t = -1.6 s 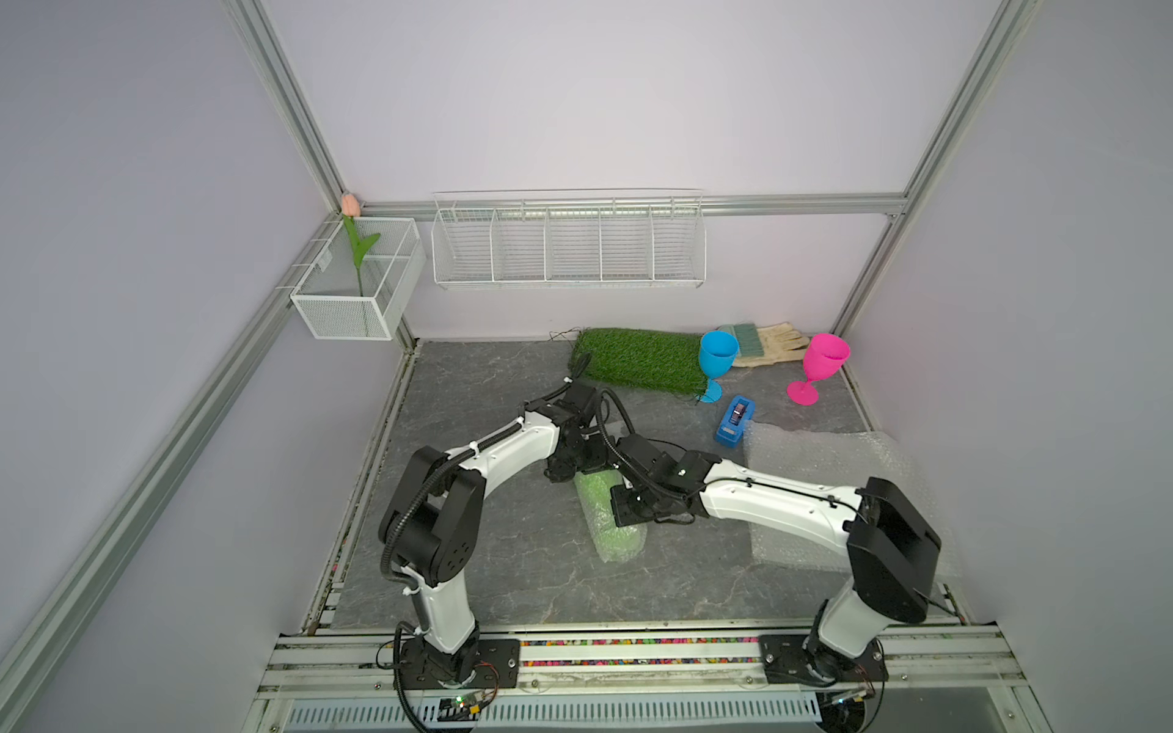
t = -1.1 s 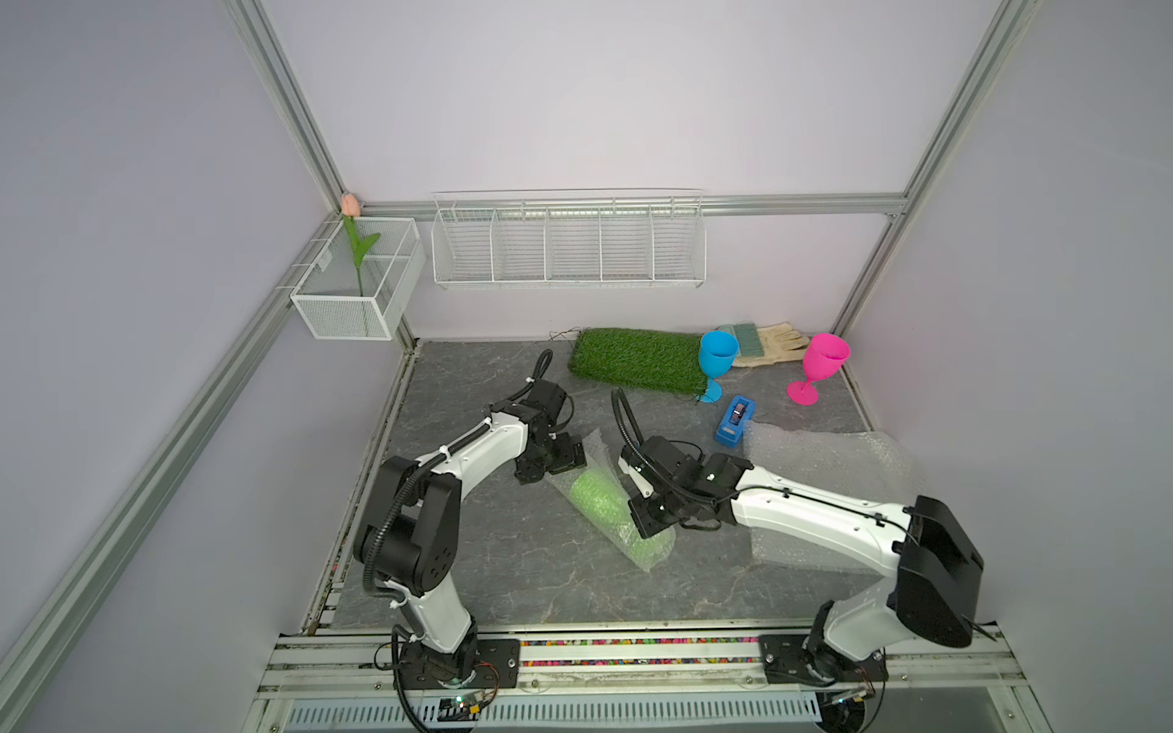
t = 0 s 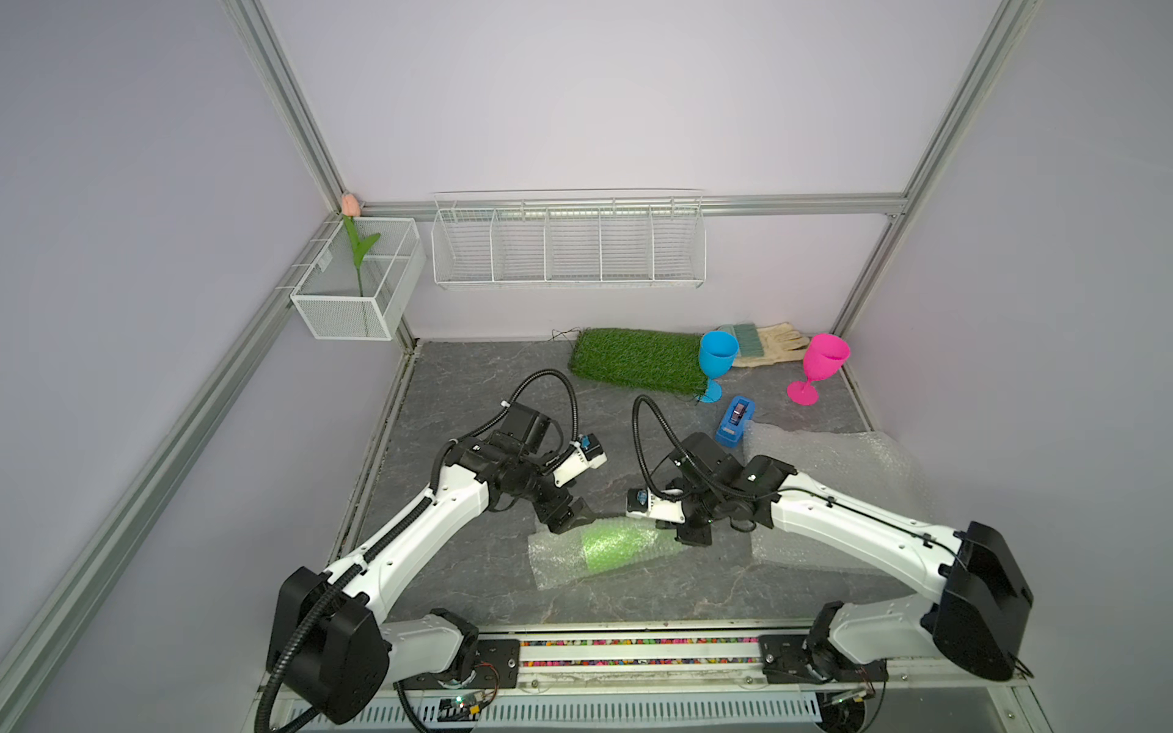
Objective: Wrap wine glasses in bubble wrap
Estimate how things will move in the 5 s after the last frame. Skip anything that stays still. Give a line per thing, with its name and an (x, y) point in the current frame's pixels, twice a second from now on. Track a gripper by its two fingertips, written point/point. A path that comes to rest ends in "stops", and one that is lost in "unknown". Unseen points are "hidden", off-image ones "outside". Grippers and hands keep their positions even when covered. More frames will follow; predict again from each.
robot's left gripper: (575, 484)/(592, 518) (587, 515)/(597, 552) (587, 521)/(593, 551) (587, 523)/(591, 548) (588, 531)/(589, 538) (585, 528)/(585, 529) (583, 522)/(583, 524) stops
robot's right gripper: (659, 526)/(659, 524) (663, 519)/(663, 517) (666, 514)/(667, 513) (667, 511)/(667, 509) (667, 510)/(667, 508) (667, 509)/(670, 497) (649, 471)/(655, 468) (653, 512)/(657, 513) (698, 526)/(701, 526) (726, 450)/(743, 456) (737, 413)/(748, 424)

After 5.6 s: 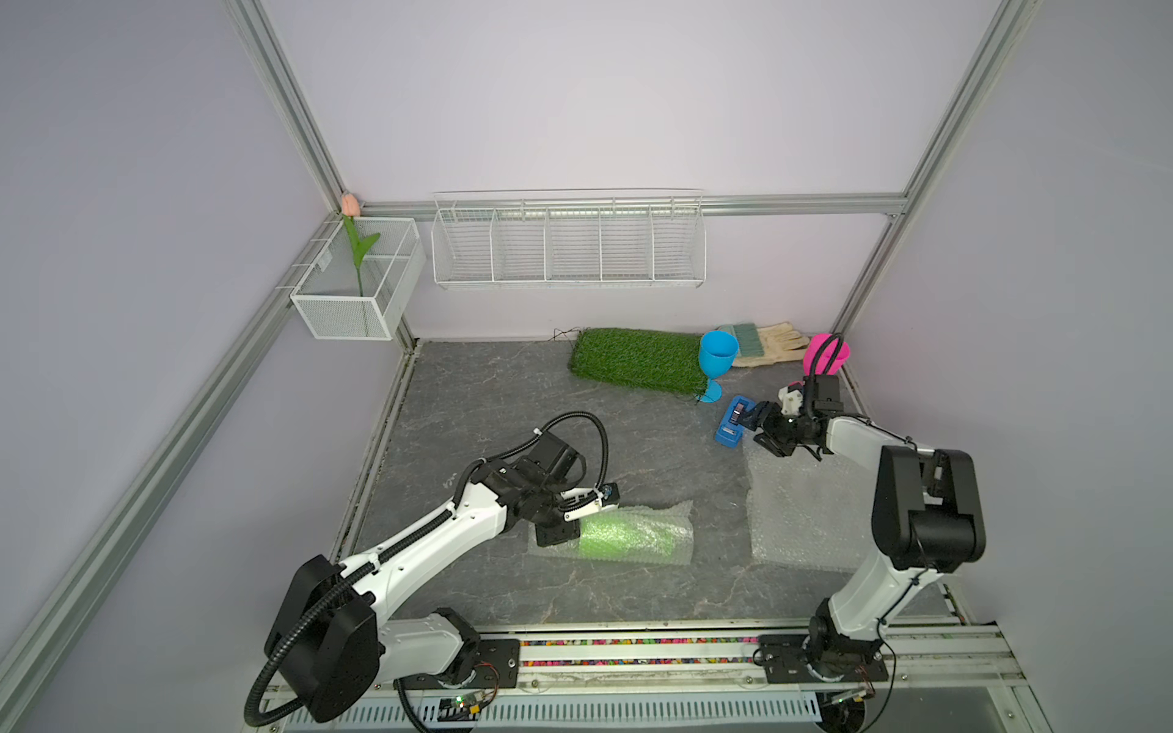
robot's right gripper: (738, 420)/(754, 437) (740, 420)/(758, 438) (727, 424)/(749, 447) (743, 412)/(762, 434) (730, 410)/(737, 424) stops

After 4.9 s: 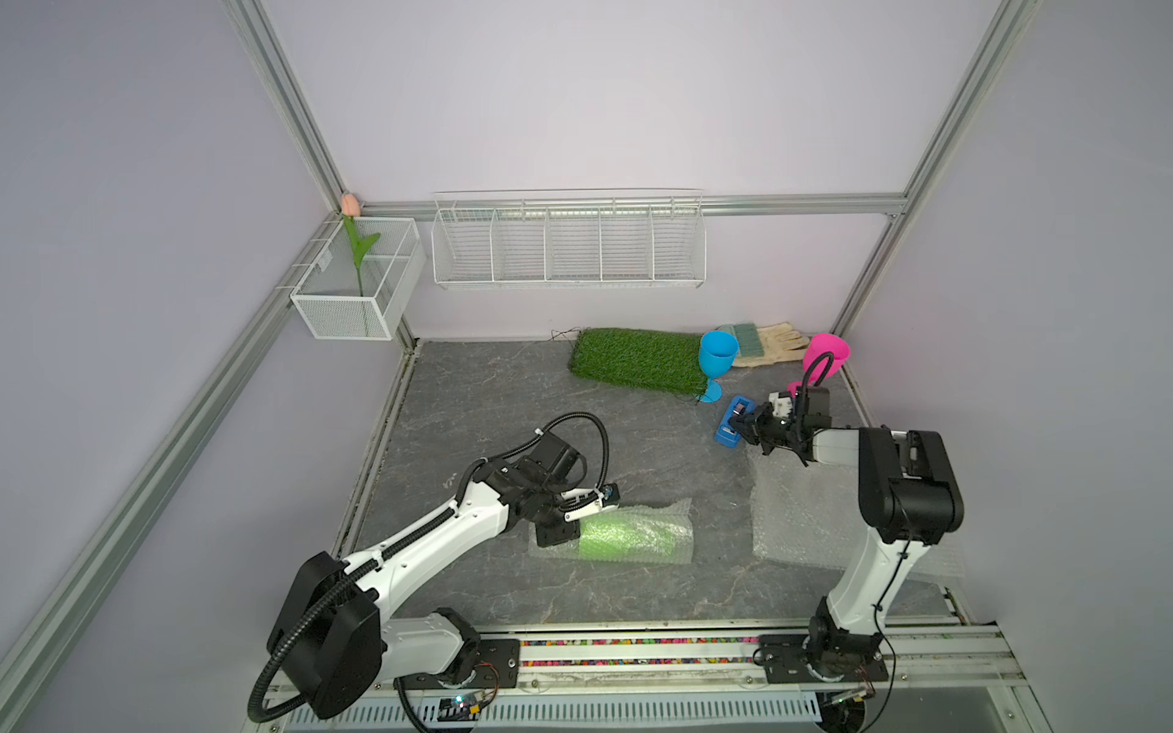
robot's right gripper: (728, 420)/(729, 423) (728, 418)/(729, 419) (722, 421)/(722, 422) (712, 450)/(713, 451) (710, 466)/(713, 472) (736, 433)/(749, 454) (721, 427)/(732, 449) (721, 432)/(725, 441) (723, 437)/(723, 438) (720, 422)/(720, 423) (706, 434)/(707, 435)

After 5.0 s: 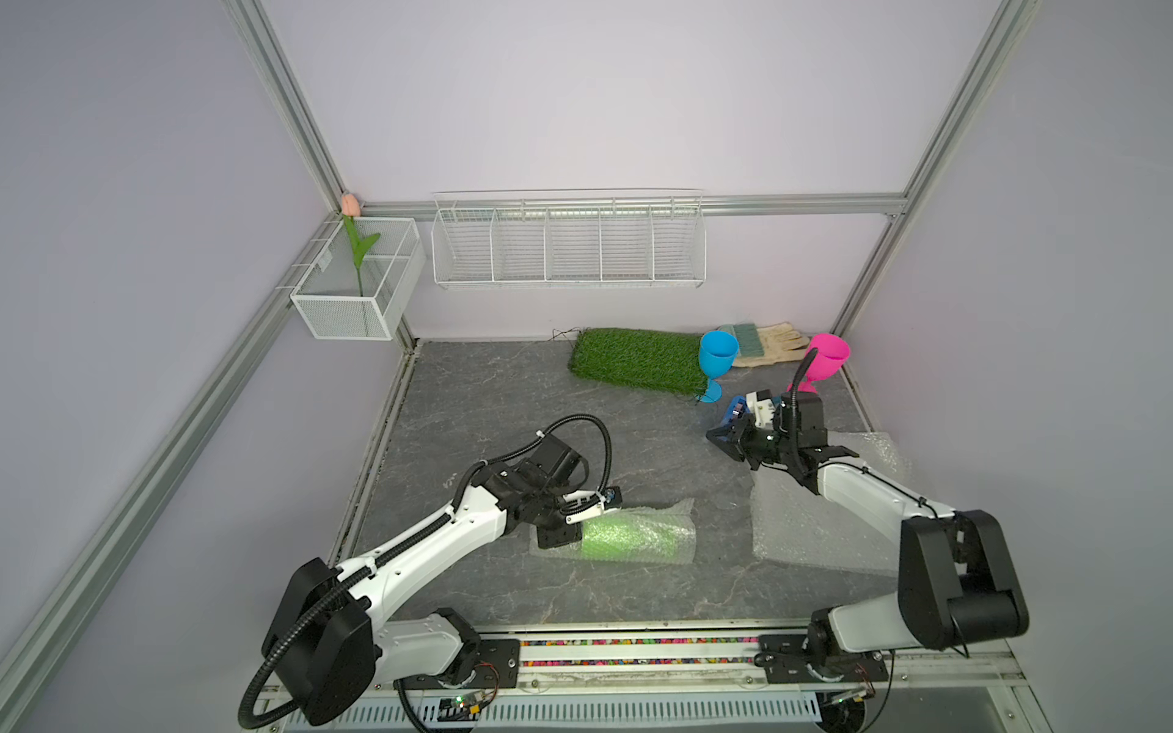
robot's right gripper: (706, 434)/(707, 435) (696, 472)/(697, 473) (684, 473)/(695, 486) (727, 437)/(738, 453) (717, 433)/(723, 445) (718, 433)/(718, 434) (721, 428)/(721, 429) (718, 438)/(718, 439) (723, 453)/(723, 454) (722, 413)/(723, 414) (686, 460)/(687, 459)

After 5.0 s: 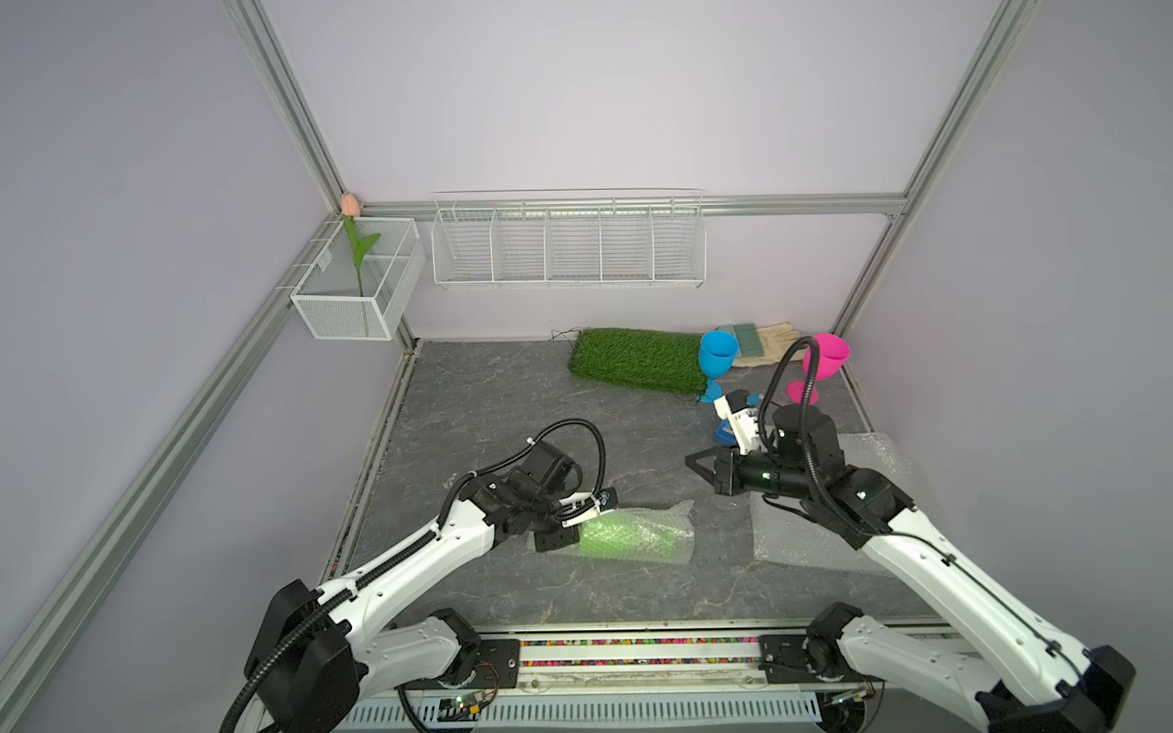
robot's left gripper: (577, 522)/(577, 523) (578, 522)/(578, 524) (581, 527)/(581, 529) (582, 531)/(582, 533) (581, 531)/(581, 533) (578, 531)/(578, 532) (578, 531)/(578, 532) (578, 530)/(578, 532) (577, 530)/(577, 531) (572, 511)/(575, 532) (530, 477)/(554, 541)
robot's right gripper: (686, 460)/(687, 460) (636, 537)/(637, 536) (615, 527)/(616, 526) (619, 510)/(620, 509) (622, 516)/(627, 510) (650, 523)/(664, 511) (613, 522)/(618, 517) (626, 535)/(638, 519) (645, 554)/(647, 542) (649, 540)/(650, 538) (665, 525)/(665, 523)

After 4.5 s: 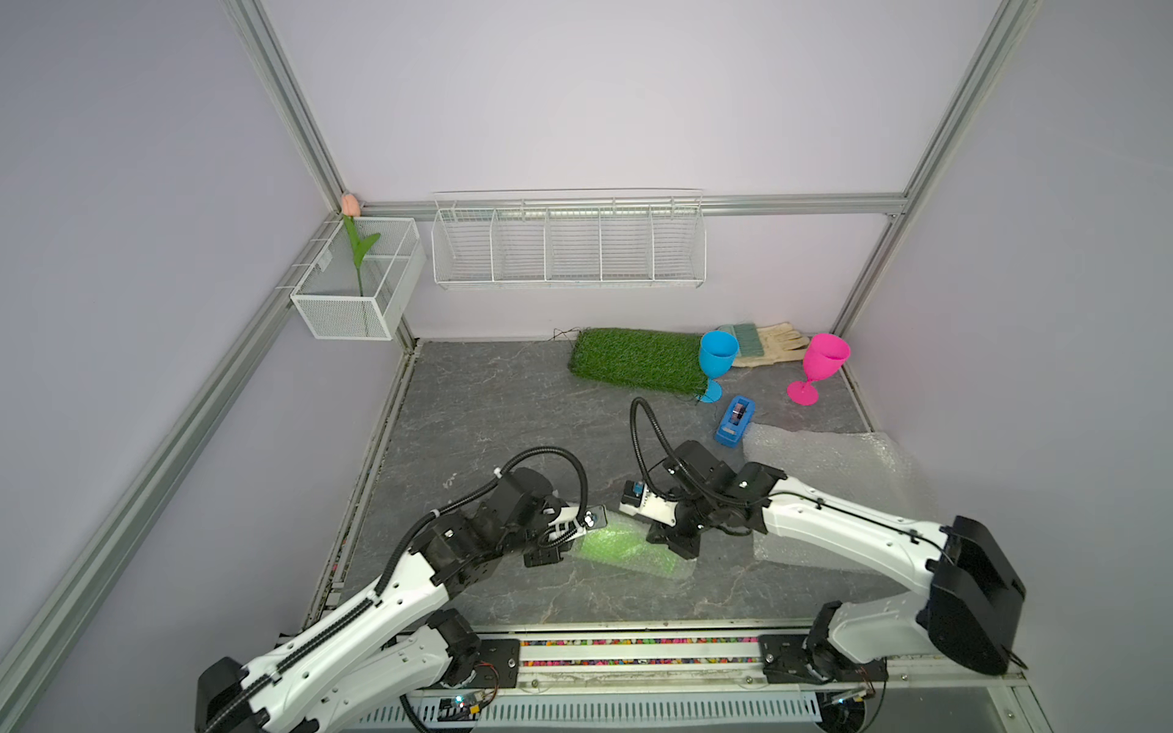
green wine glass in bubble wrap: (616, 544) (620, 536) (632, 541) (630, 535) (625, 531) (617, 529) (601, 523) (603, 522) (606, 525) (605, 523) (609, 516)
robot's left gripper: (572, 511)/(575, 532) (530, 477)/(554, 541) (539, 485)/(557, 555) (545, 500)/(557, 573) (553, 495)/(566, 562) (560, 528)/(561, 530) (571, 500)/(572, 501) (588, 502)/(588, 504) (599, 516)/(600, 517) (604, 512)/(605, 517) (597, 464)/(605, 490)
robot's right gripper: (649, 540)/(650, 538) (665, 525)/(665, 523) (675, 537)/(675, 535) (677, 527)/(677, 525) (676, 527)/(676, 525) (670, 526)/(670, 524) (620, 530)/(620, 528) (615, 532)/(616, 530) (620, 528)/(620, 527) (622, 524)/(623, 522) (624, 520)/(624, 518)

